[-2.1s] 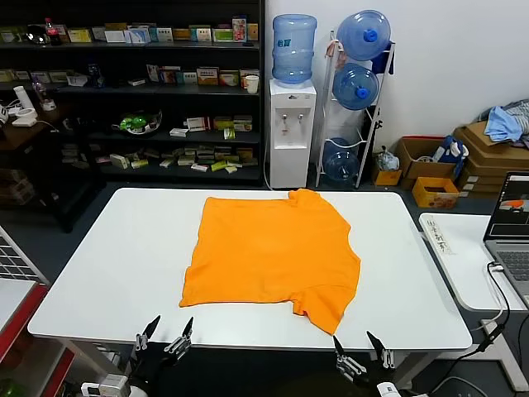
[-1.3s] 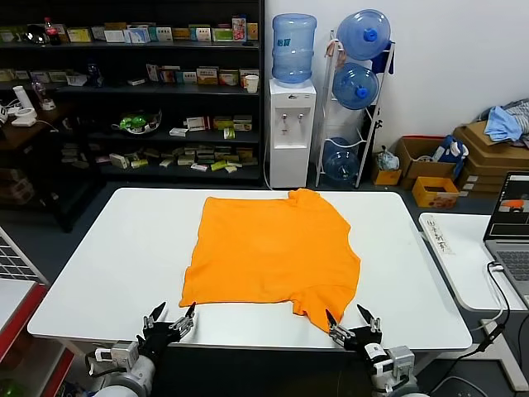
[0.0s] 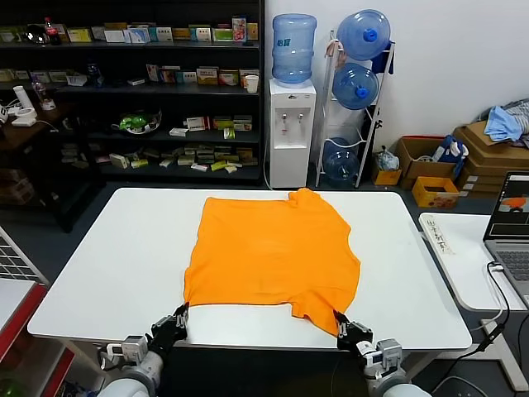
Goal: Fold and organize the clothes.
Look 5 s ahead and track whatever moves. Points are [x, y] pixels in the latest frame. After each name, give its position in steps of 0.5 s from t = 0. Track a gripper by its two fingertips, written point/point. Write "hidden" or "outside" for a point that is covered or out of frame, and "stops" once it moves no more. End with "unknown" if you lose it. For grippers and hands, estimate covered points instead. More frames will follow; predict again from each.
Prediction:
orange T-shirt: [275, 255] [276, 272] [278, 275] [277, 259] [277, 256] [277, 256] [277, 256] [277, 256] [276, 260] [275, 276] [274, 287]
left gripper: [186, 304]/[188, 304] [177, 316]/[179, 316] [182, 310]/[184, 310] [189, 274]/[192, 274] [188, 259]/[198, 259] [177, 274]/[201, 274] [177, 279]/[201, 279] [181, 280]/[199, 281] [185, 286]/[192, 286] [180, 301]/[183, 301] [177, 303]/[184, 303]
right gripper: [333, 310]/[336, 310] [343, 334]/[345, 334] [343, 318]/[345, 318] [339, 273]/[341, 273] [331, 258]/[343, 257] [334, 277]/[360, 274] [338, 288]/[364, 286] [343, 295]/[363, 296] [354, 301]/[361, 301] [365, 321]/[368, 321] [363, 314]/[371, 313]

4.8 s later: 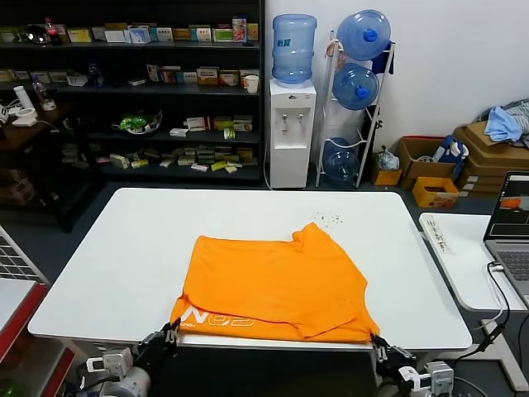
orange T-shirt: [274, 287] [274, 287] [274, 288] [274, 288] [274, 288] [274, 288] [274, 288] [274, 288] [274, 295] [274, 301] [274, 305]
left gripper: [179, 318]/[181, 318] [175, 280]/[188, 279] [171, 242]/[196, 240] [183, 234]/[206, 233] [188, 235]/[210, 235] [194, 235]/[207, 236] [201, 236]/[204, 236] [200, 234]/[202, 234] [197, 244]/[200, 245] [193, 254]/[198, 255] [184, 265]/[197, 266]
right gripper: [370, 333]/[373, 333] [353, 284]/[368, 284] [336, 235]/[363, 234] [313, 229]/[338, 229] [309, 231]/[332, 232] [313, 234]/[327, 234] [319, 235]/[322, 235] [324, 233]/[327, 233] [335, 248]/[337, 248] [341, 261]/[347, 261] [342, 272]/[357, 271]

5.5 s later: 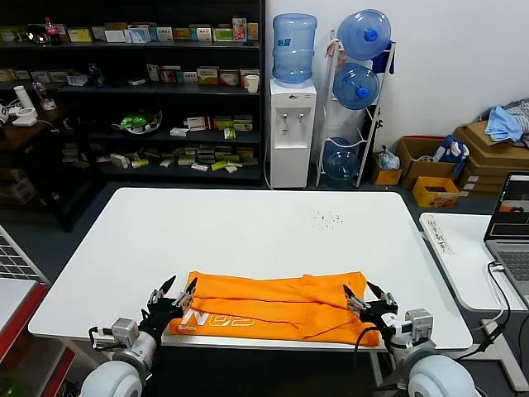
orange T-shirt: [274, 309] [274, 309] [274, 309] [265, 307] [241, 305] [217, 302] [197, 299] [177, 295] [185, 296] [189, 296] [189, 296]
left gripper: [176, 275]/[197, 277] [171, 286]/[196, 286] [174, 292]/[194, 292] [172, 288]/[182, 288] [151, 281]/[157, 281] [129, 273]/[131, 274] [137, 272]/[139, 273] [145, 270]/[147, 271] [184, 270]/[186, 271] [209, 270]/[213, 271] [198, 271]/[214, 269]
right gripper: [343, 284]/[367, 281] [351, 287]/[380, 285] [356, 289]/[389, 288] [356, 288]/[388, 287] [351, 282]/[383, 281] [346, 276]/[379, 276] [347, 278]/[379, 279] [348, 280]/[379, 281] [345, 283]/[376, 285] [343, 285]/[375, 287] [341, 284]/[371, 286]

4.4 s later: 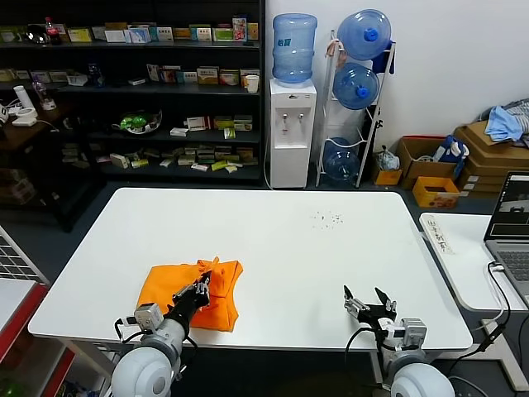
orange T-shirt: [189, 296] [189, 296] [189, 296] [189, 296] [189, 296] [189, 296] [189, 294] [148, 277] [98, 275] [162, 263] [222, 280]
left gripper: [209, 270]/[212, 271] [207, 270]/[221, 268] [159, 275]/[186, 273] [150, 280]/[172, 279] [141, 285]/[159, 285] [150, 286]/[152, 286] [154, 267]/[156, 267] [113, 245]/[116, 246] [69, 246]/[71, 246] [192, 252]/[194, 253] [267, 261]/[269, 262]
right gripper: [344, 285]/[375, 287] [341, 284]/[372, 286] [339, 283]/[369, 285] [340, 282]/[371, 285] [341, 282]/[372, 285] [342, 281]/[374, 283] [343, 279]/[374, 280] [338, 275]/[369, 277] [339, 275]/[369, 277] [352, 285]/[383, 289] [357, 289]/[388, 294]

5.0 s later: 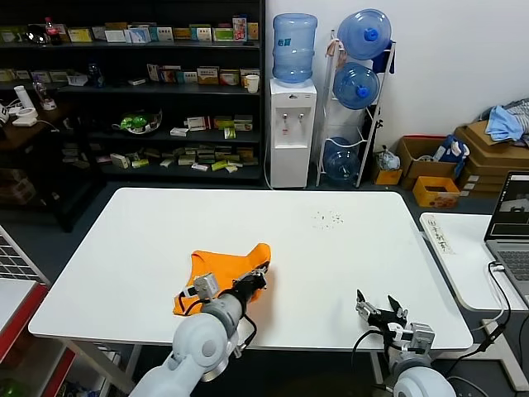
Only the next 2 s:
orange T-shirt: [222, 280] [238, 283] [248, 285] stops
left gripper: [267, 261]/[269, 262] [256, 256]/[266, 255] [216, 262]/[237, 261] [161, 280]/[190, 281] [150, 287]/[180, 290]
right gripper: [357, 289]/[388, 294] [361, 275]/[393, 278] [365, 269]/[398, 269] [367, 275]/[401, 272] [366, 280]/[401, 276]

